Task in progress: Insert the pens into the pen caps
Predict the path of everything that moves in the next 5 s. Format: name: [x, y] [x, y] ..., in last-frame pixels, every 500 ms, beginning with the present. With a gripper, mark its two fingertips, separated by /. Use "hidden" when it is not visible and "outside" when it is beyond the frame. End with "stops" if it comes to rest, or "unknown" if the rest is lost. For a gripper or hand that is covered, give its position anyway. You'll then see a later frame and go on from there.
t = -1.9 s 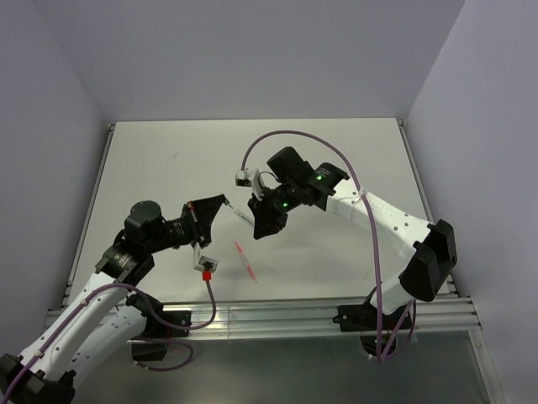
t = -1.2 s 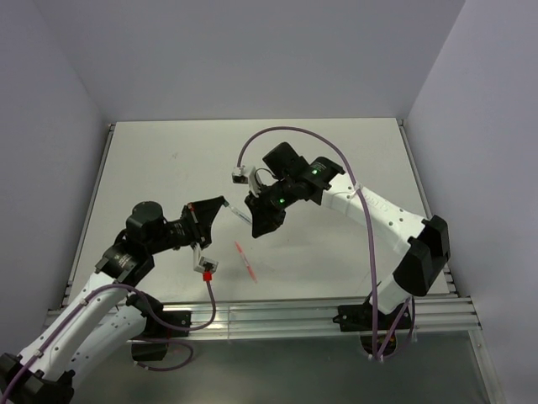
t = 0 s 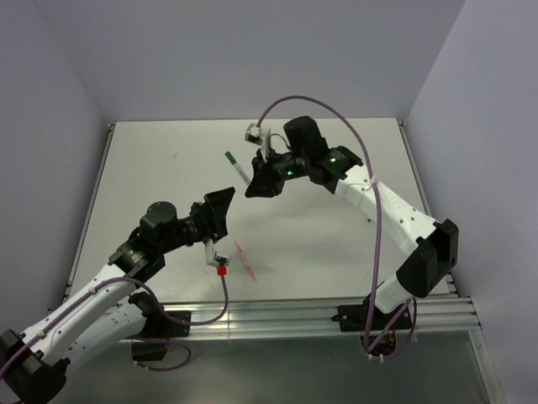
white marker pen: [243, 174] [274, 155] [272, 160] [252, 173] [249, 173] [248, 173] [248, 174] [249, 176] [252, 182] [253, 186] [255, 191]
green pen cap: [230, 157] [266, 133] [263, 139] [242, 153] [239, 153] [239, 155] [238, 156] [241, 159] [244, 164] [244, 170] [244, 175]
robot's left gripper: [234, 190]/[226, 197] [205, 132]/[221, 163] [210, 111]/[218, 118] [227, 130]/[229, 133] [237, 140]/[237, 142] [244, 146]/[244, 147] [244, 145]/[244, 145] [249, 150]/[249, 150] [250, 157]/[250, 158] [249, 162]/[249, 162] [251, 168]/[251, 168]
robot's right gripper: [246, 194]/[247, 191] [277, 166]/[278, 164] [269, 180]/[270, 178] [250, 195]/[251, 192] [247, 195]/[248, 193] [246, 197]/[247, 195] [245, 196]/[246, 194] [248, 199]/[249, 198] [251, 205]/[253, 203] [254, 207]/[256, 205] [256, 211]/[258, 209]

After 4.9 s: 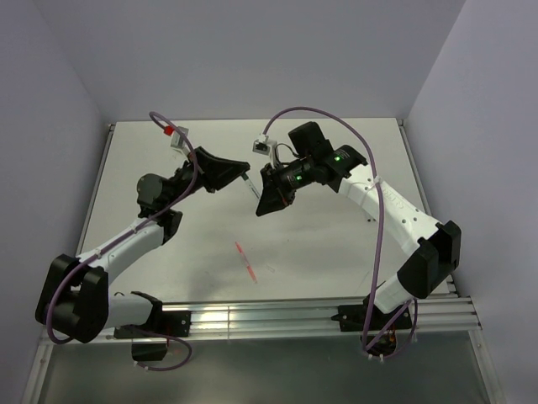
white marker pen: [255, 190] [258, 194] [258, 196] [257, 197] [260, 199] [264, 200] [263, 198] [262, 216] [252, 230] [248, 208] [251, 205]
green pen cap: [244, 174] [247, 179] [246, 181] [245, 183] [247, 185] [251, 187] [251, 186] [254, 197] [250, 209] [242, 187] [244, 184]
robot's left gripper: [250, 167]/[250, 168] [253, 173]/[254, 173] [254, 177]/[254, 177] [252, 178]/[252, 179] [256, 182]/[256, 182] [260, 184]/[260, 185] [260, 183]/[260, 183] [260, 182]/[260, 183] [258, 205]/[258, 205] [249, 179]/[249, 180] [250, 176]/[250, 177]
robot's right gripper: [256, 211]/[257, 209] [260, 213]/[262, 211] [263, 214]/[265, 211] [261, 215]/[263, 212] [262, 217]/[264, 214] [265, 215]/[267, 211] [264, 213]/[267, 209] [254, 196]/[257, 193] [248, 183]/[254, 169] [251, 200]/[258, 187] [243, 204]/[248, 196]

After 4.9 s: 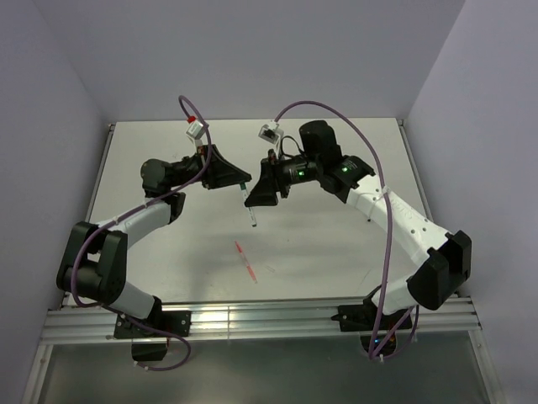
white marker pen: [250, 205] [262, 200] [281, 197] [311, 200] [341, 203] [356, 205] stops
green pen cap: [242, 184] [256, 179] [265, 175] hidden hidden hidden hidden [352, 190] stops
robot's left gripper: [250, 177]/[250, 177] [251, 175]/[249, 176] [209, 130]/[221, 130] [198, 143]/[217, 143] [199, 144]/[217, 143] [199, 144]/[217, 142] [198, 143]/[216, 141] [198, 145]/[217, 144] [206, 169]/[216, 183] [232, 245]/[222, 263] [247, 251]/[236, 260]
robot's right gripper: [244, 204]/[250, 194] [243, 201]/[243, 201] [287, 187]/[288, 186] [339, 203]/[341, 203] [346, 204]/[348, 204] [354, 203]/[356, 203] [352, 203]/[357, 203] [345, 202]/[359, 202] [335, 156]/[357, 154] [329, 184]/[349, 182] [328, 189]/[349, 186]

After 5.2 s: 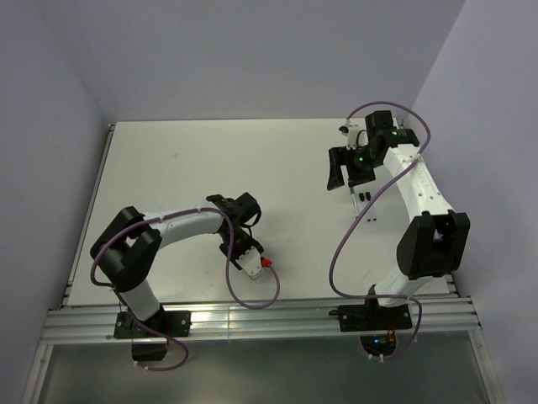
thin red pen: hidden hidden [251, 228] [261, 213] [264, 210] [272, 207] [288, 204] [312, 201] [331, 199] [330, 201] [323, 206]
robot's left gripper: [248, 252]/[238, 260] [242, 267]/[242, 267] [250, 230]/[250, 230] [259, 211]/[259, 211] [263, 207]/[263, 207] [266, 206]/[261, 211] [261, 218]/[252, 229] [264, 267]/[255, 278] [268, 264]/[262, 274] [271, 263]/[265, 271] [265, 268]/[265, 268]
robot's right gripper: [328, 189]/[349, 186] [324, 187]/[343, 184] [290, 204]/[302, 200] [273, 217]/[279, 213] [265, 225]/[269, 221] [266, 223]/[267, 222] [297, 210]/[298, 209] [329, 207]/[330, 206] [331, 211]/[332, 210] stops

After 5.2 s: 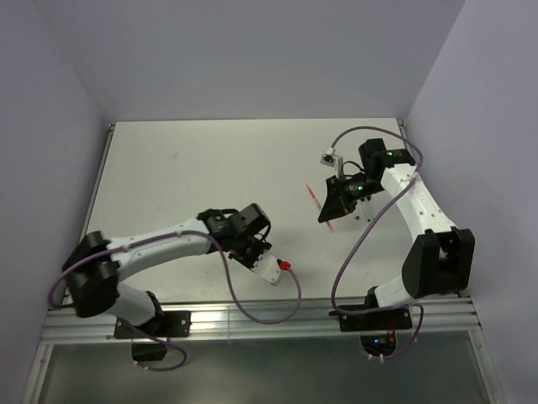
thin red pen: [319, 208] [278, 227] [271, 224] [267, 223] [267, 224] [266, 224] [266, 224] [260, 213] [261, 184] [263, 163] [254, 157]
clear pen cap: hidden [229, 180] [236, 188] [239, 194] [240, 198] [242, 202] [245, 205] [239, 194] [244, 161] [252, 136] [244, 128]
robot's left gripper: [254, 256]/[254, 256] [226, 180]/[226, 180] [234, 187]/[234, 187] [237, 194]/[237, 194] [238, 199]/[238, 199] [240, 201]/[240, 201] [245, 207]/[245, 207] [250, 207]/[244, 211] [237, 206]/[237, 218] [230, 147]/[236, 155] [236, 113]/[238, 118]
robot's right gripper: [319, 220]/[320, 220] [283, 239]/[283, 238] [273, 234]/[274, 233] [271, 236]/[272, 234] [271, 237]/[271, 235] [270, 238]/[270, 237] [269, 236]/[269, 234] [263, 226]/[263, 224] [260, 201]/[261, 199] [261, 176]/[262, 175] [250, 173]/[251, 171]

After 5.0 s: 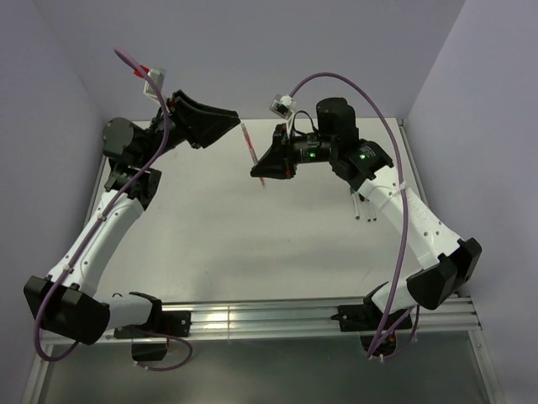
thin red pen: [254, 157] [252, 161] [250, 165] [250, 171] [253, 180] [256, 187] [260, 192] [262, 194] [263, 195] [262, 192] [260, 189]
clear pen cap: [244, 128] [241, 133] [239, 136] [240, 143] [240, 152] [243, 159] [246, 165] [247, 167] [248, 168] [247, 165] [245, 163]
robot's left gripper: [236, 113]/[238, 118] [239, 118]/[240, 121] [243, 124]/[243, 125] [245, 133]/[245, 133] [246, 144]/[246, 144] [248, 152]/[248, 152] [251, 159]/[251, 160] [254, 163]/[254, 163] [254, 163]/[254, 163] [252, 159]/[252, 159] [250, 156]/[250, 157]
robot's right gripper: [250, 173]/[251, 171] [247, 177]/[248, 175] [246, 178]/[246, 177] [247, 185]/[248, 184] [251, 194]/[251, 192] [254, 199]/[255, 198] [259, 204]/[259, 203] [261, 206]/[262, 205] [262, 206]/[262, 206] [260, 203]/[260, 202] [258, 200]/[258, 199]

